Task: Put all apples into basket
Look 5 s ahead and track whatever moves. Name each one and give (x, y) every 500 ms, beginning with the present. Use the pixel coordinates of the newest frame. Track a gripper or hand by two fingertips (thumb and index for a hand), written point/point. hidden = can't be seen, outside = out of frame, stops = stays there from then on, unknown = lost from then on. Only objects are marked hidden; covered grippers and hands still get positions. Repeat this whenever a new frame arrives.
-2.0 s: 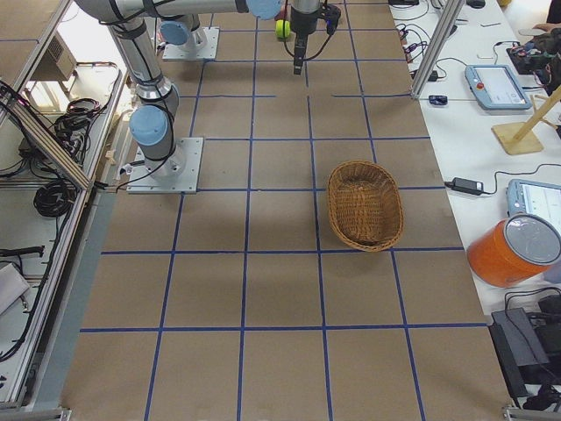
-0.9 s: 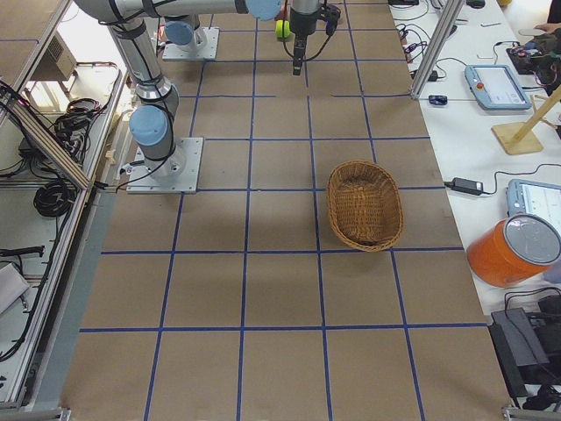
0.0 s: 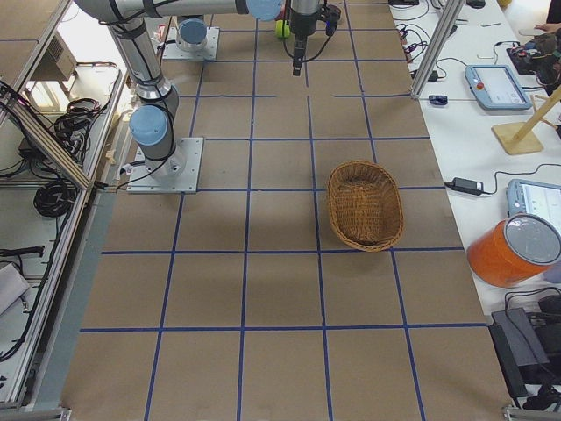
green apple: (283, 29) (283, 29) (287, 40) (294, 61) (299, 77) (299, 84) (299, 91) stops
robot's left gripper: (289, 15)/(288, 26) (280, 27)/(279, 37) (284, 28)/(285, 37) (292, 49)/(296, 57) (294, 83)/(297, 89) (296, 83)/(298, 91) (303, 41)/(308, 50) (296, 2)/(296, 12) outside/(292, 9) (288, 3)/(286, 13) (282, 10)/(280, 19)
robot's right gripper: (299, 59)/(296, 75) (299, 59)/(297, 75) (299, 59)/(297, 76) (299, 61)/(297, 77) (305, 71)/(303, 87) (313, 83)/(310, 99) (314, 78)/(311, 96) (309, 73)/(305, 91) (298, 73)/(294, 89) (299, 78)/(296, 93) (300, 86)/(297, 100)

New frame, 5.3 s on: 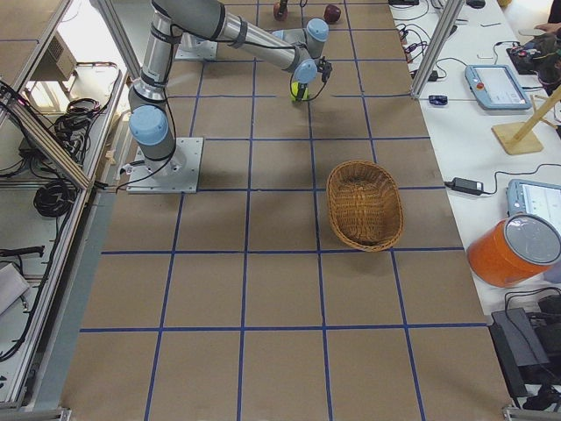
green apple: (299, 91) (324, 116) (349, 141) (360, 188) (374, 223) (376, 229) (370, 228) stops
red-yellow apple: (280, 12) (290, 23) (300, 33) (303, 61) (305, 85) stops
robot's left gripper: (281, 9)/(279, 18) (290, 9)/(289, 15) (301, 25)/(304, 31) (301, 61)/(306, 70) (301, 83)/(308, 92) (313, 64)/(320, 73) (326, 24)/(333, 32) (333, 4)/(337, 11) (343, 1)/(340, 11) (333, 11)/(328, 19) (330, 12)/(327, 19)
robot's right gripper: (301, 87)/(298, 101) (323, 84)/(320, 97) (354, 123)/(354, 138) (364, 189)/(367, 206) (368, 218)/(371, 238) (366, 189)/(370, 209) (352, 122)/(356, 141) (332, 81)/(331, 98) (312, 73)/(308, 88) (308, 78)/(304, 93) (309, 80)/(304, 95)

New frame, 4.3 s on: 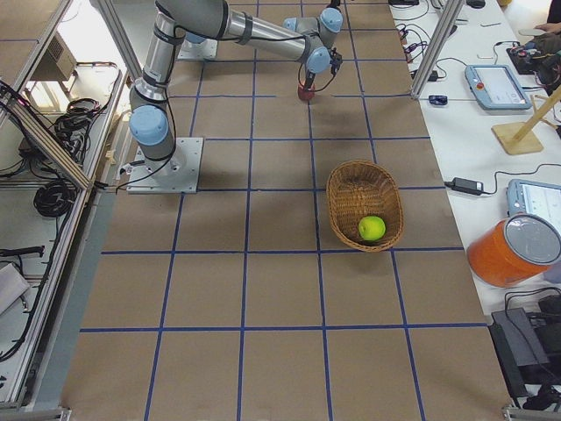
red-yellow apple: (306, 90) (307, 88) (309, 86) (326, 111) (344, 136) (353, 159) (357, 181) (362, 203) stops
dark red apple: hidden hidden (330, 11) (319, 31) (309, 50) (304, 63) (301, 74) (299, 85) (299, 89) stops
robot's left gripper: (337, 7)/(333, 16) (331, 11)/(327, 19) (327, 10)/(325, 17) (314, 17)/(314, 25) (306, 42)/(309, 51) (295, 72)/(299, 81) (295, 76)/(300, 87) (298, 52)/(305, 62) (286, 9)/(290, 19) outside outside
robot's right gripper: (308, 76)/(304, 91) (307, 80)/(303, 95) (312, 81)/(308, 93) (331, 80)/(326, 93) (350, 118)/(348, 133) (359, 169)/(361, 185) (362, 194)/(363, 211) (363, 191)/(363, 211) (345, 127)/(349, 147) (324, 77)/(328, 94) (306, 73)/(309, 88)

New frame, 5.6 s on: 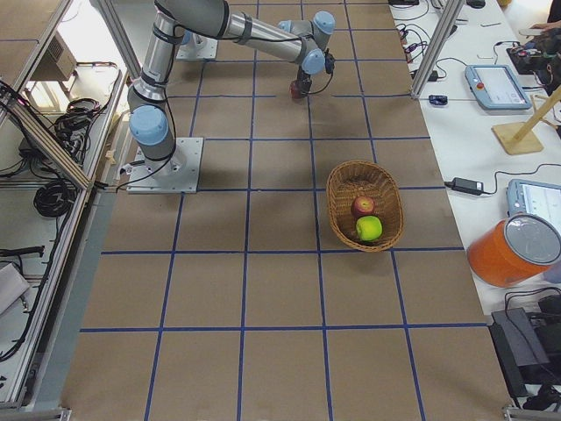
dark red apple: (299, 90) (303, 88) (315, 90) (343, 107) (351, 134) (356, 163) (361, 185) (364, 186) stops
human hand: (539, 29)/(536, 26) outside outside outside outside outside (530, 51)/(523, 51) (530, 50)/(523, 49) (529, 48)/(522, 48) (529, 48)/(522, 48) (526, 44)/(518, 45)
robot's right gripper: (299, 81)/(300, 96) (299, 87)/(299, 100) (313, 82)/(313, 94) (345, 103)/(345, 116) (358, 143)/(361, 159) (362, 172)/(366, 188) (359, 172)/(363, 192) (347, 145)/(351, 165) (321, 89)/(321, 108) (299, 65)/(298, 82) (288, 63)/(285, 80)

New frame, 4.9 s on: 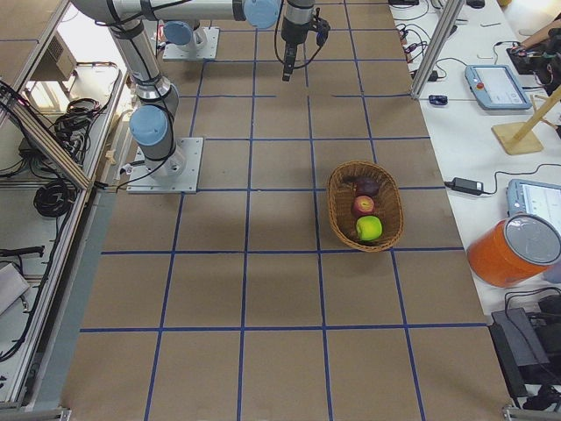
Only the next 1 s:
human hand: (529, 47)/(522, 48) (515, 33)/(508, 34) (506, 23)/(498, 23)

